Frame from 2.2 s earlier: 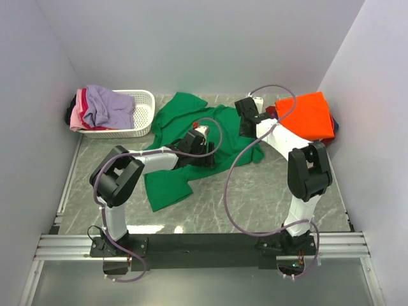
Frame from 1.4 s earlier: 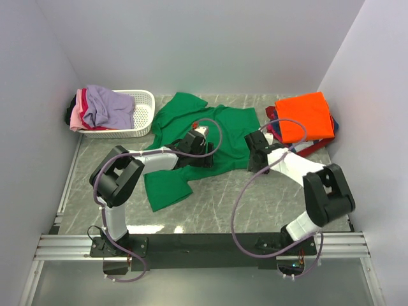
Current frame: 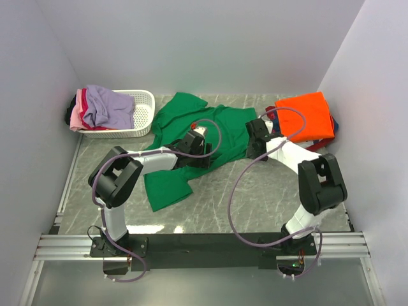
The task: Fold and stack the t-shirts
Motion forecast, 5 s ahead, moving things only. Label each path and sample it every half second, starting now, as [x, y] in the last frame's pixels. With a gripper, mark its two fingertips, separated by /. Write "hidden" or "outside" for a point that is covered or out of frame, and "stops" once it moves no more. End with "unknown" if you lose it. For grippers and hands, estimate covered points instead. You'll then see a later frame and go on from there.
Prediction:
green t-shirt: [195, 144] [195, 144] [195, 144] [196, 144] [199, 146] [204, 149] stops
robot's left gripper: [195, 162]/[210, 164] [195, 162]/[209, 164] [194, 163]/[209, 165] [193, 162]/[208, 165] [190, 167]/[205, 169] [178, 171]/[194, 172] [148, 186]/[164, 179] [143, 208]/[158, 196] [148, 207]/[157, 200] [152, 204]/[152, 204] [154, 199]/[154, 199]
robot's right gripper: [251, 157]/[259, 159] [247, 157]/[254, 159] [248, 156]/[254, 157] [254, 158]/[254, 158] [268, 160]/[268, 160] [279, 174]/[279, 174] [277, 175]/[277, 175] [274, 170]/[274, 170] [274, 168]/[274, 168] [274, 168]/[274, 168] [278, 171]/[278, 171]

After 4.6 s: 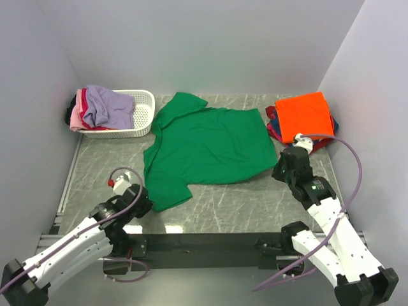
green t-shirt: [205, 149] [207, 151] [210, 157] stops
robot's left gripper: [152, 203]/[152, 203] [153, 198]/[153, 198] [147, 196]/[147, 196] [149, 199]/[149, 199] [154, 196]/[154, 196] [157, 192]/[157, 192] [159, 189]/[159, 189] stops
robot's right gripper: [276, 168]/[276, 168] [279, 171]/[279, 171] [282, 179]/[282, 179] [263, 181]/[270, 184] [256, 195]/[269, 201] [261, 195]/[273, 203] [269, 196]/[278, 206] [273, 201]/[281, 210] [274, 202]/[278, 207] [271, 203]/[275, 207] [271, 205]/[274, 208]

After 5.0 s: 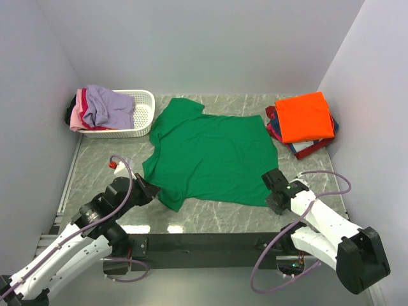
green t-shirt: [210, 157] [210, 157] [210, 156] [209, 154] [208, 151] [209, 146] [210, 143] stops
robot's left gripper: [159, 188]/[159, 188] [159, 188]/[159, 188] [159, 188]/[159, 188] [159, 186]/[159, 186] [160, 166]/[160, 166] [161, 145]/[161, 145] [167, 133]/[167, 133] [168, 129]/[168, 129] [163, 117]/[176, 114] [152, 142]/[166, 137] [132, 157]/[146, 147]
robot's right gripper: [271, 205]/[274, 208] [272, 206]/[272, 206] [275, 192]/[275, 192] [277, 189]/[277, 189] [268, 170]/[268, 170] [267, 156]/[267, 156] [268, 153]/[268, 153] [270, 153]/[270, 153] [266, 146]/[275, 150] [222, 147]/[231, 147] [177, 149]/[185, 146]

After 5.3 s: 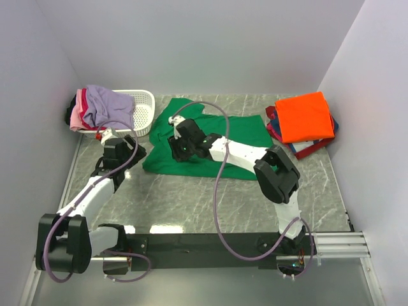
green t-shirt: [210, 143] [210, 143] [210, 143] [210, 143] [210, 143] [210, 143] [210, 143] [210, 143] [213, 147] [214, 150] [215, 150]
robot's left gripper: [130, 159]/[144, 149] [131, 159]/[144, 149] [131, 160]/[144, 150] [131, 161]/[145, 151] [132, 161]/[145, 151] [134, 166]/[147, 157] [130, 166]/[143, 155] [130, 166]/[143, 155] [136, 173]/[147, 164] [148, 174]/[159, 167] [144, 176]/[157, 167]
robot's right gripper: [173, 157]/[180, 153] [175, 159]/[182, 155] [180, 156]/[180, 156] [187, 148]/[187, 148] [196, 140]/[202, 139] [210, 153]/[217, 151] [181, 160]/[188, 157] [181, 169]/[187, 166] [191, 177]/[197, 175] [194, 179]/[201, 177] [195, 180]/[202, 178]

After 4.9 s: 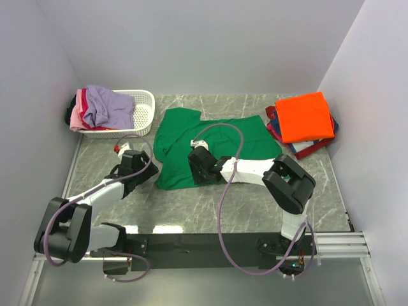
robot's left gripper: [143, 176]/[156, 168] [153, 177]/[166, 170] [161, 180]/[174, 174] [155, 181]/[165, 177] [153, 180]/[162, 176] [159, 180]/[161, 179] [154, 180]/[154, 180] [144, 188]/[150, 184] [157, 166]/[169, 160] [180, 174]/[191, 169] [177, 176]/[188, 170]
robot's right gripper: [195, 180]/[202, 178] [195, 180]/[202, 178] [195, 180]/[202, 178] [195, 180]/[202, 178] [195, 180]/[201, 178] [195, 180]/[201, 178] [195, 180]/[201, 178] [195, 181]/[202, 178] [200, 170]/[210, 166] [235, 170]/[246, 170] [234, 173]/[245, 174]

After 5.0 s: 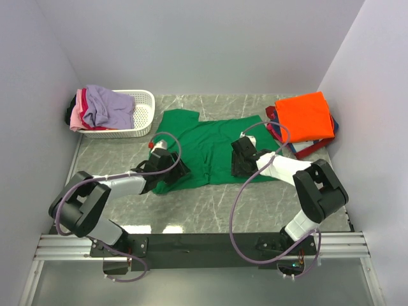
green t-shirt: [213, 152] [210, 157] [205, 166] [203, 170] stops
robot's left gripper: [178, 176]/[189, 171] [168, 181]/[180, 175] [159, 191]/[172, 184] [154, 191]/[167, 184] [160, 181]/[174, 174] [163, 181]/[176, 175] [163, 181]/[177, 175] [164, 181]/[177, 175] [162, 181]/[175, 174] [160, 182]/[173, 175] [161, 177]/[175, 171]
robot's right gripper: [234, 173]/[245, 174] [233, 180]/[243, 181] [232, 197]/[244, 198] [247, 183]/[259, 186] [263, 173]/[274, 177] [265, 176]/[274, 179] [266, 178]/[273, 181] [271, 181]/[271, 181] [273, 181]/[273, 181] [277, 181]/[277, 181] [274, 180]/[279, 182]

